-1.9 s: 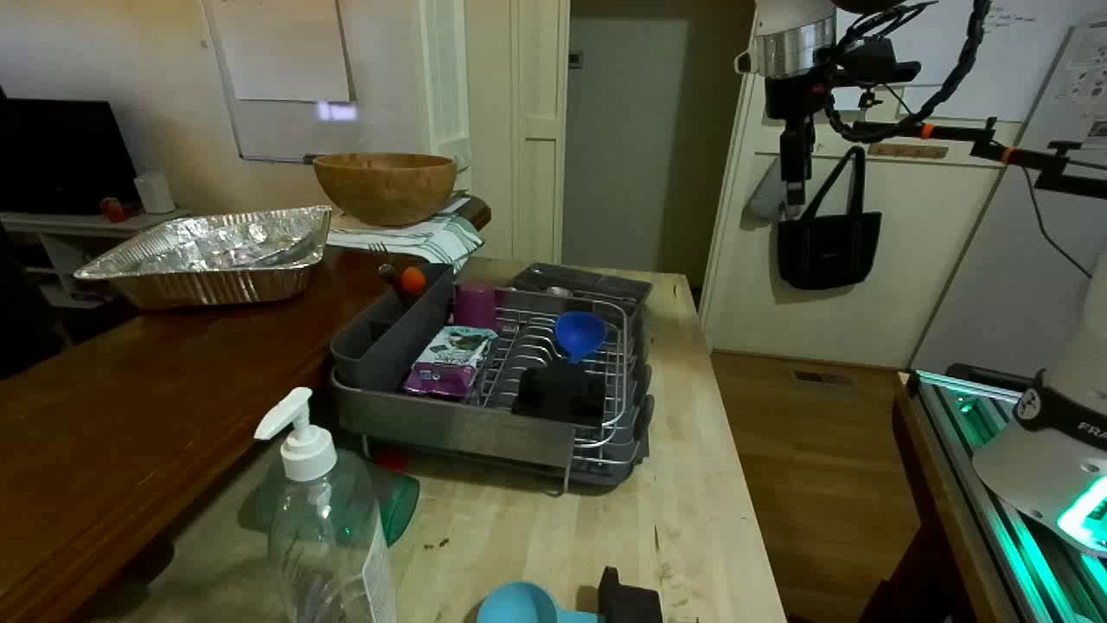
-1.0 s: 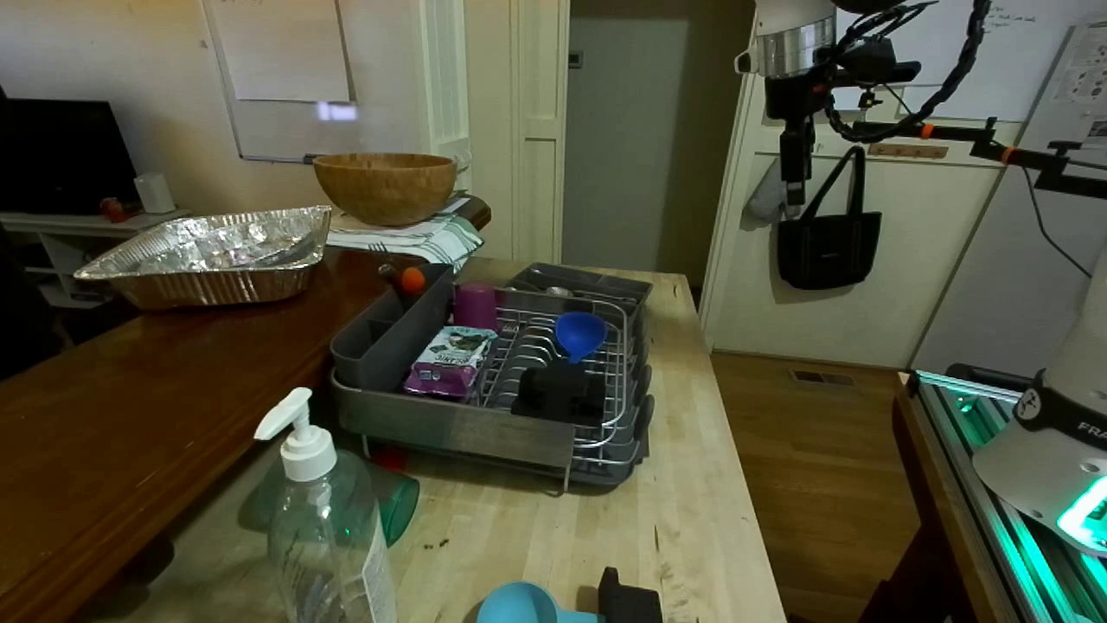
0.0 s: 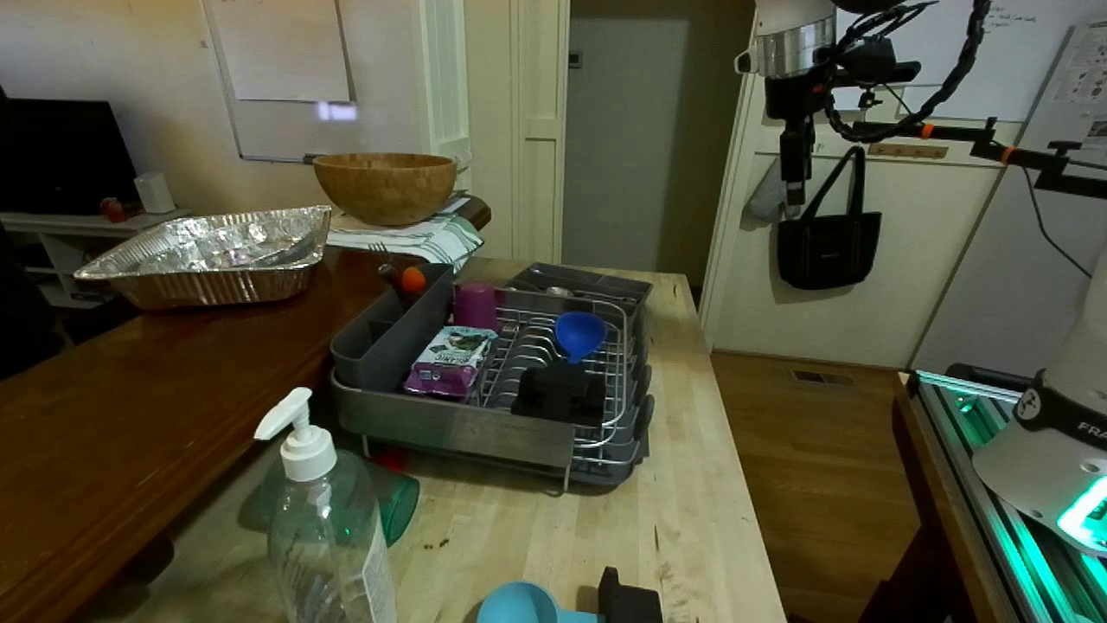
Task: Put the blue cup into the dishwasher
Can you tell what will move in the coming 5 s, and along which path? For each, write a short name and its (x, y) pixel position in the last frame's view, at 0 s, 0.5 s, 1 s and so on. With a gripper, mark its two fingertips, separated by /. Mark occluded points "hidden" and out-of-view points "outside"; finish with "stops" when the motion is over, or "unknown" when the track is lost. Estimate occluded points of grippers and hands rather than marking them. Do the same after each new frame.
gripper: (802, 179)/(796, 203) (801, 179)/(794, 203) (736, 163)/(727, 191) (680, 156)/(668, 188) (670, 153)/(656, 185) (615, 161)/(593, 193) (596, 164)/(572, 197) (546, 187)/(517, 217) (467, 249)/(443, 286) (453, 254)/(432, 293) (433, 333)/(396, 394)

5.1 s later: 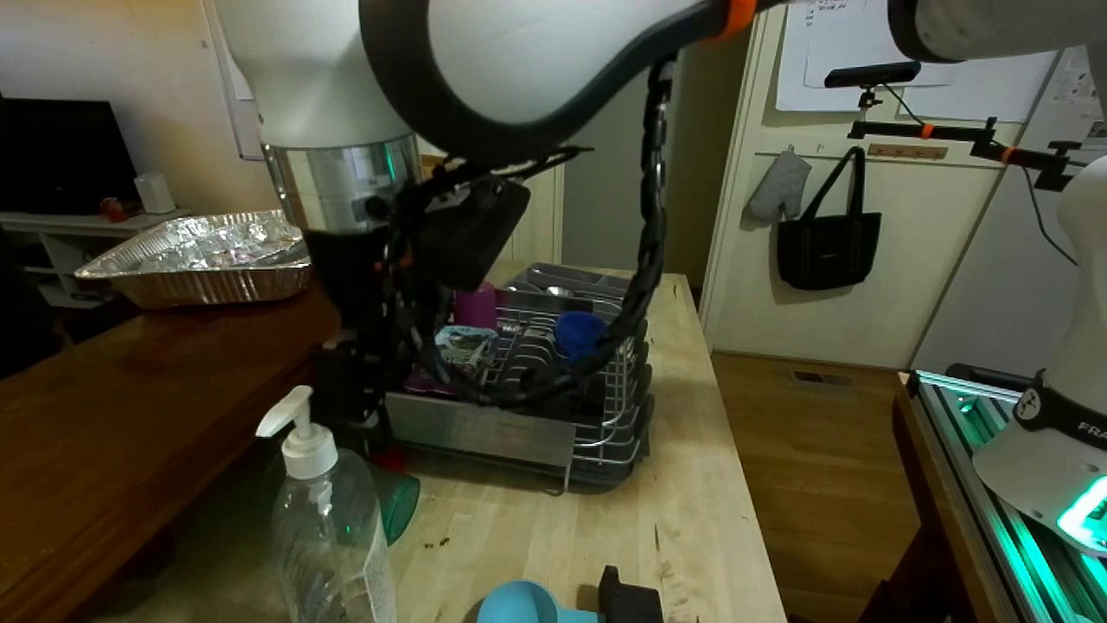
clear pump bottle: (329, 545) (325, 542) (328, 544) (329, 545) (319, 546) (315, 545) (316, 543) (316, 543) (320, 542) (306, 546) (297, 547)
gripper: (425, 362)/(383, 431) (439, 375)/(381, 446) (459, 364)/(410, 433) (437, 383)/(419, 459) (419, 393)/(399, 472) (419, 412)/(397, 488) (417, 412)/(394, 489) (417, 412)/(394, 489) (418, 403)/(394, 476) (409, 429)/(379, 503) (412, 443)/(375, 516)

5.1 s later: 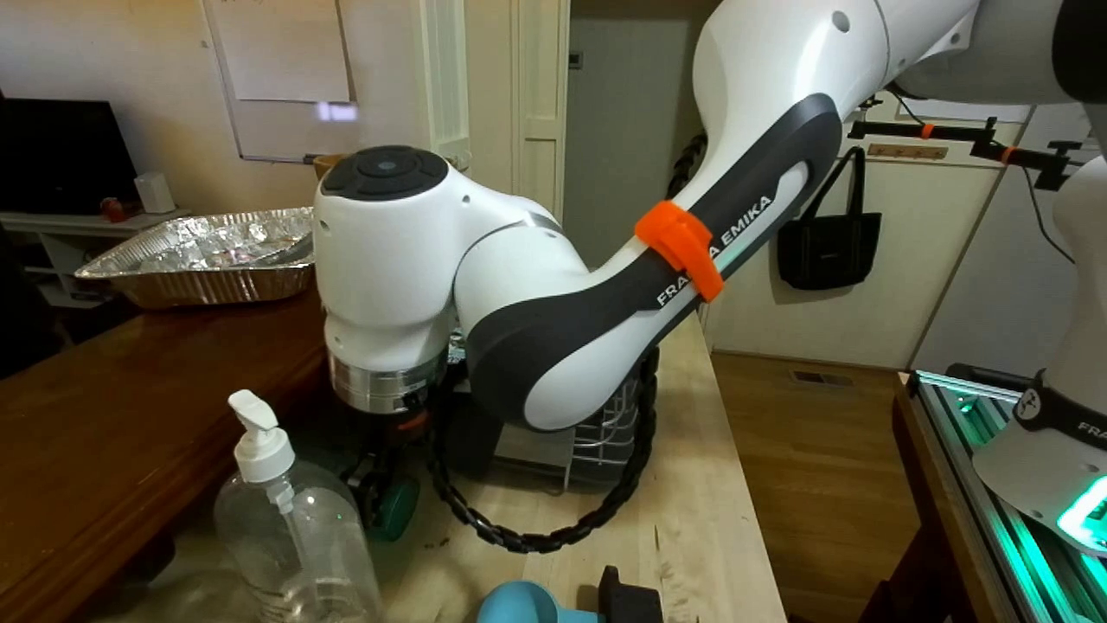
translucent teal cup: (341, 497) (339, 493) (337, 490) (338, 491) (344, 516) (397, 513) (436, 502) (536, 464) (637, 426) (699, 381) (745, 348)
clear pump bottle: (296, 547) (289, 550) (289, 550) (290, 546) (237, 592) (292, 552) stops
gripper: (410, 444)/(373, 516) (405, 455)/(365, 527) (403, 467)/(362, 540) (399, 476)/(366, 533) (413, 501)/(382, 566) (461, 487)/(433, 553) (497, 474)/(474, 547) (577, 454)/(567, 537) (692, 384)/(686, 469) (796, 332)/(766, 404) (809, 329)/(777, 399)

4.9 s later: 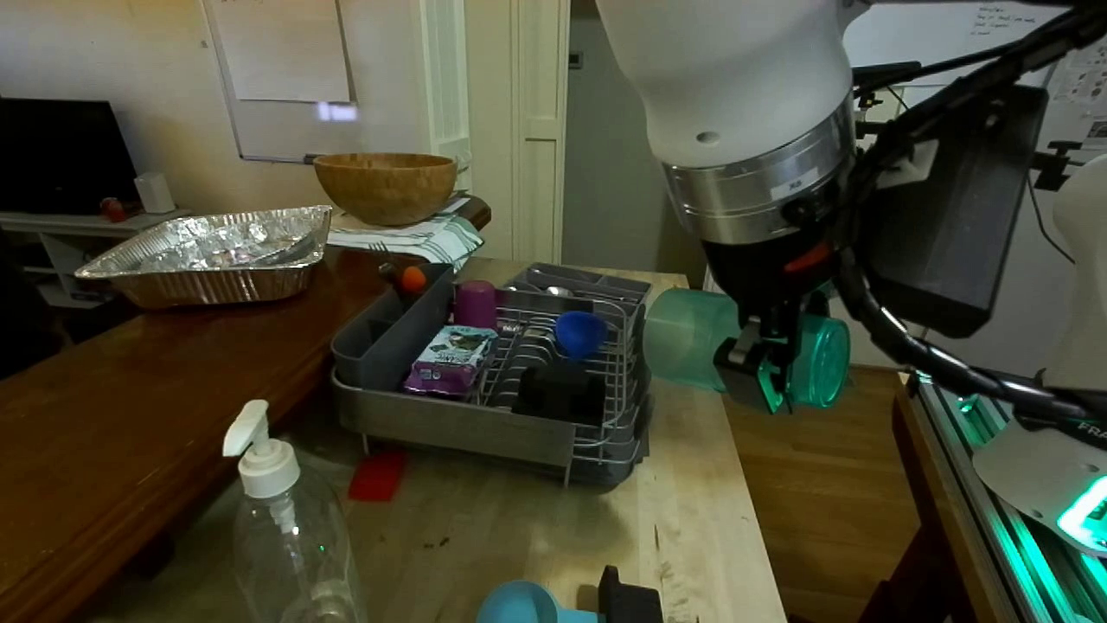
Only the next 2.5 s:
translucent teal cup: (745, 348) (746, 346) (749, 320) (744, 296) (754, 294) (757, 289)
gripper: (809, 329)/(777, 398) (808, 328)/(776, 398) (814, 310)/(768, 363) (803, 298)/(749, 319) (808, 304)/(752, 310) (806, 301)/(752, 295)

